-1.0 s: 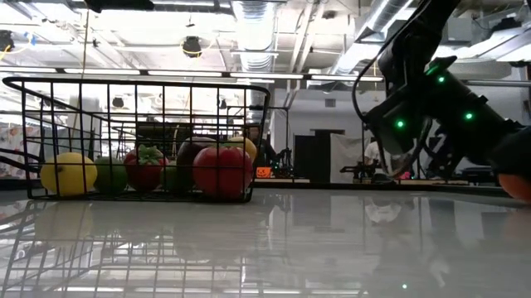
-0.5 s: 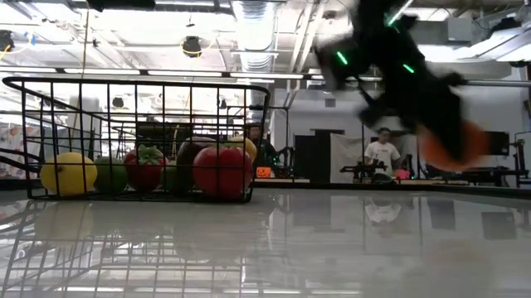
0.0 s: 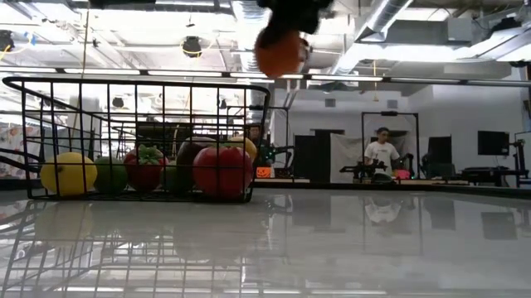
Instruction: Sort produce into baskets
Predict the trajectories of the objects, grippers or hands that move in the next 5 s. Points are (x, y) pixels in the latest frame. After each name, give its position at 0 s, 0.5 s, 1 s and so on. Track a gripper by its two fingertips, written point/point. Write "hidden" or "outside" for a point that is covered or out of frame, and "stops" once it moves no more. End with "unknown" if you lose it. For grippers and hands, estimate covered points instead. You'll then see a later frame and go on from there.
orange: (280, 52) (229, 116) (227, 120) (225, 125) stops
robot's left gripper: outside outside outside outside outside (116, 18)/outside (109, 20)/outside (129, 52)/(122, 40) (130, 62)/(123, 58) stops
robot's right gripper: (263, 47)/(267, 76) (212, 32)/(219, 63) (250, 25)/(258, 47) (331, 32)/(335, 56) (378, 50)/(376, 77) (406, 47)/(401, 72) (411, 67)/(405, 88) (411, 69)/(405, 88) (411, 74)/(405, 91) stops

